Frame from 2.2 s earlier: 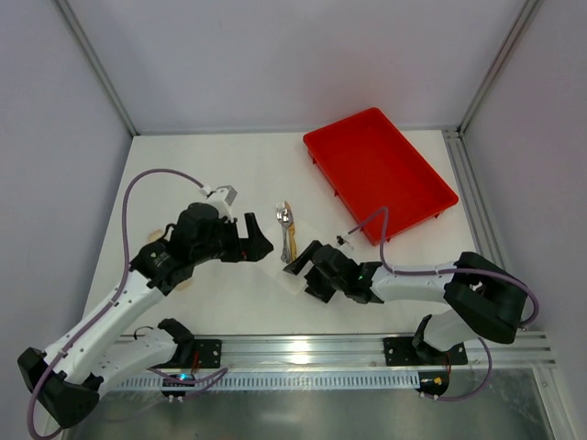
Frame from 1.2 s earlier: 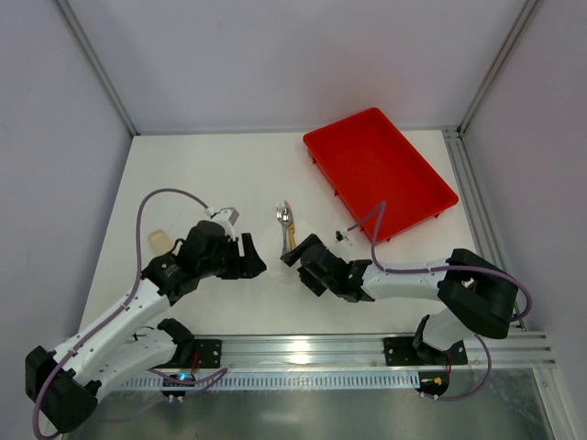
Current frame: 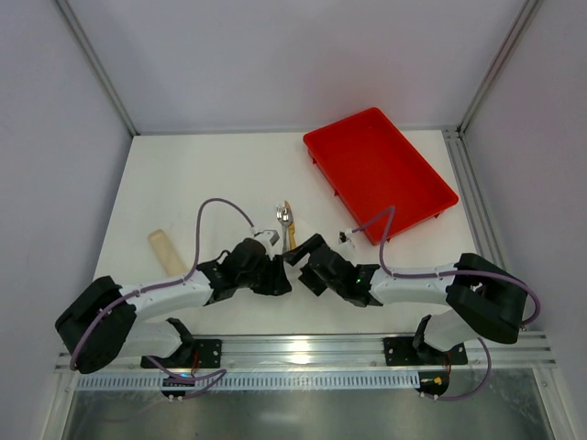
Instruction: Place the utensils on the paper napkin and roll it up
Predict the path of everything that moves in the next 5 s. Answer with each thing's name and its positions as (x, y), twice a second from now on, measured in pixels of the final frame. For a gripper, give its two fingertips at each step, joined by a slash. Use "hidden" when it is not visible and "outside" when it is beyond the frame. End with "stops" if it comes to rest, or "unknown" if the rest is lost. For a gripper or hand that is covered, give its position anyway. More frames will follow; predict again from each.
robot's left gripper: (279, 286)/(291, 288) (281, 282)/(293, 284) (277, 275)/(290, 277) (276, 271)/(290, 272) (273, 271)/(288, 272) (264, 265)/(279, 265) (264, 267)/(277, 267) (271, 271)/(283, 270) (276, 269)/(288, 269) (283, 264)/(293, 263) (285, 261)/(295, 261)
robot's right gripper: (283, 256)/(300, 276) (290, 256)/(308, 275) (306, 253)/(330, 244) (306, 283)/(315, 266) (296, 277)/(303, 263) (290, 269)/(291, 268) (287, 262)/(287, 261) (290, 261)/(290, 261) (292, 259)/(296, 256) (302, 258)/(307, 255) (309, 258)/(312, 257)

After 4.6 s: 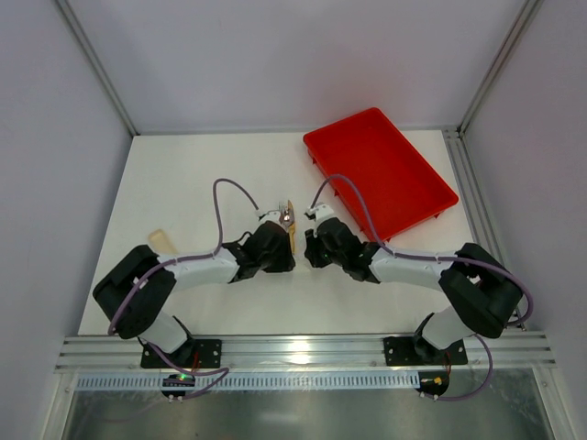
robot's right gripper: (306, 254)/(311, 252) (307, 258)/(309, 258) (303, 266)/(305, 265) (306, 266)/(310, 266) (318, 247)/(336, 249) (317, 242)/(341, 246) (318, 241)/(342, 246) (305, 241)/(328, 247) (303, 246)/(324, 253) (296, 252)/(316, 256) (303, 257)/(313, 257)

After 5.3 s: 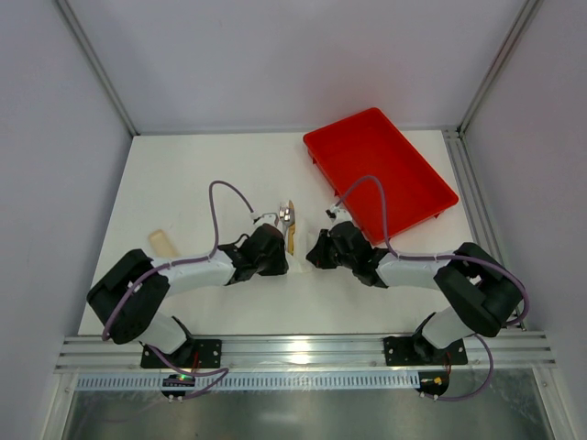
white paper napkin: (288, 244) (286, 244) (282, 244) (280, 244) (279, 245) (279, 245) (279, 245) (279, 245) (279, 246) (277, 248) (275, 250)
robot's left gripper: (278, 266)/(287, 266) (279, 266)/(287, 266) (278, 266)/(287, 265) (267, 256)/(283, 254) (261, 232)/(278, 228) (271, 241)/(288, 238) (275, 244)/(287, 242) (279, 242)/(280, 242) (275, 246)/(276, 246) (271, 255)/(272, 255) (270, 256)/(271, 256)
robot's right gripper: (307, 256)/(308, 256) (303, 252)/(304, 252) (290, 251)/(291, 251) (287, 254)/(288, 254) (284, 258)/(286, 258) (284, 258)/(286, 258) (284, 258)/(286, 258) (285, 261)/(289, 260) (291, 263)/(295, 263) (293, 266)/(298, 265) (293, 262)/(295, 261)

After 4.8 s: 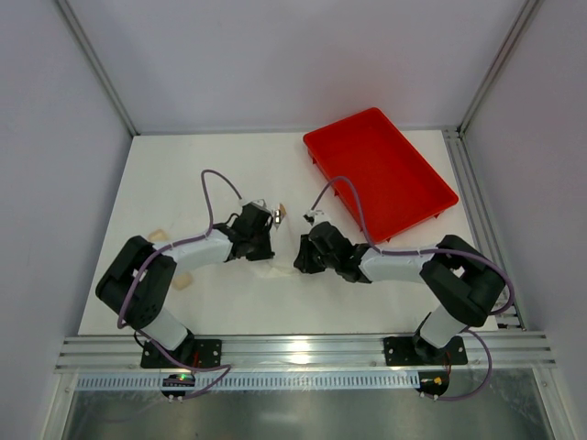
robot's left gripper: (270, 255)/(271, 255) (269, 256)/(271, 256) (268, 258)/(270, 258) (263, 265)/(267, 265) (254, 263)/(261, 262) (269, 251)/(276, 251) (266, 262)/(271, 262) (262, 267)/(266, 266) stops
robot's right gripper: (295, 264)/(299, 263) (293, 270)/(294, 270) (295, 273)/(296, 273) (293, 281)/(294, 280) (292, 281)/(293, 281) (292, 281)/(293, 281) (293, 281)/(294, 281) (291, 279)/(292, 278) (278, 252)/(279, 252) (278, 254)/(278, 254) (273, 249)/(273, 249)

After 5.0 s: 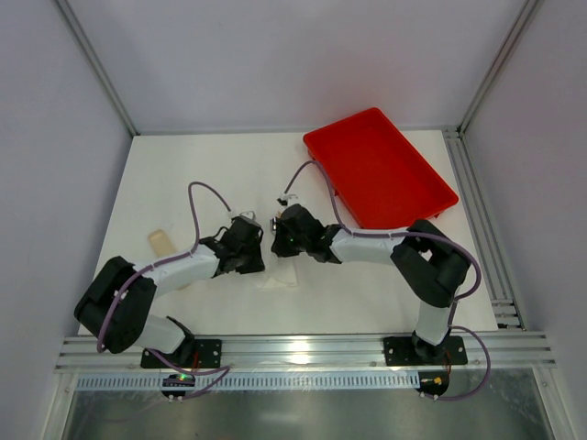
robot's left gripper: (259, 268)/(263, 267) (253, 268)/(259, 267) (236, 259)/(249, 256) (233, 269)/(245, 266) (244, 271)/(255, 267) (251, 270)/(261, 265) (251, 273)/(261, 268) (252, 274)/(262, 269) (252, 263)/(261, 259) (260, 256)/(260, 256) (275, 251)/(275, 250)

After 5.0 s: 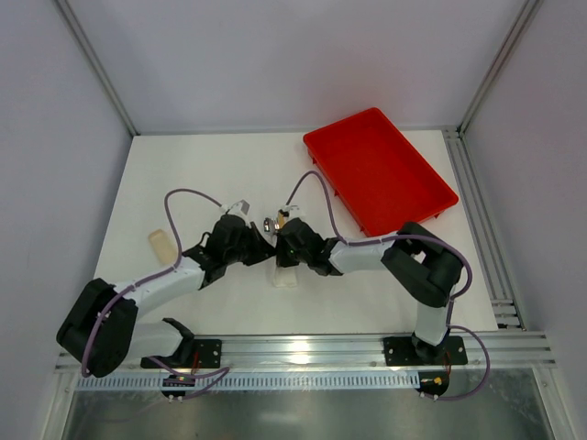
silver spoon: (275, 245) (278, 246) hidden hidden hidden hidden hidden hidden (285, 246) stops
orange knife: (284, 238) (286, 240) (288, 240) (289, 240) hidden hidden hidden hidden (294, 242) stops
robot's left gripper: (275, 251)/(275, 250) (280, 251)/(280, 251) (291, 251)/(292, 251) (298, 255)/(298, 255) (301, 256)/(301, 256) (304, 258)/(304, 258) (305, 260)/(306, 260) (305, 257)/(311, 258) (287, 251)/(290, 251) (289, 274)/(291, 274) (295, 279)/(296, 279)
robot's right gripper: (273, 258)/(273, 258) (287, 268)/(288, 268) (290, 273)/(290, 273) (291, 274)/(292, 274) (296, 276)/(302, 276) (296, 277)/(310, 276) (301, 278)/(305, 278) (300, 279)/(302, 279) (292, 281)/(293, 281) (290, 281)/(292, 282) (297, 282)/(303, 282)

